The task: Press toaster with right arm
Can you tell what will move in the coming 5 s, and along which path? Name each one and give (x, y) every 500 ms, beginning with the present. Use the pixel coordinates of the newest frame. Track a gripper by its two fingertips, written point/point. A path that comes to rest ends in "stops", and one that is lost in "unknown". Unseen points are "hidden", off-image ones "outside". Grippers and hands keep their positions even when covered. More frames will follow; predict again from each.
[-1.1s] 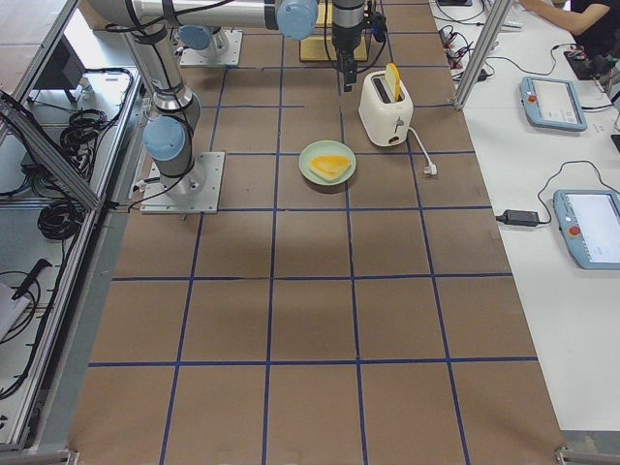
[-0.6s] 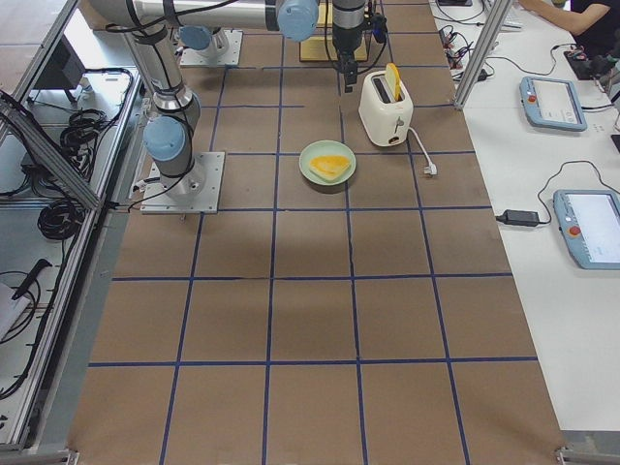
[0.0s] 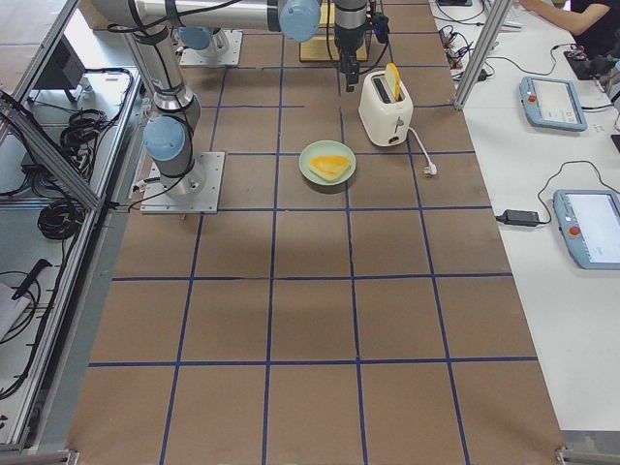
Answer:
black robot gripper: (349, 91)/(352, 91) (372, 89)/(375, 89) (387, 102)/(389, 102) (400, 117)/(403, 117) (401, 119)/(404, 119) (400, 120)/(403, 120) (400, 121)/(403, 121) (400, 124)/(403, 124) (399, 129)/(402, 129) stops

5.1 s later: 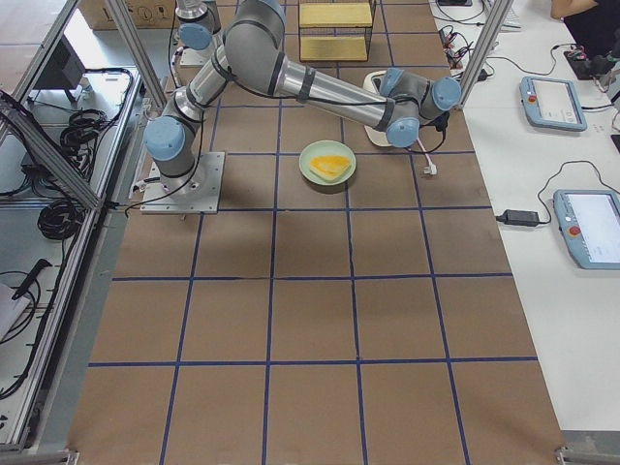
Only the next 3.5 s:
black robot gripper: (399, 133)/(402, 133) (411, 124)/(414, 125) (399, 113)/(402, 114) (372, 100)/(375, 100) (345, 86)/(348, 86) (337, 85)/(340, 85) stops

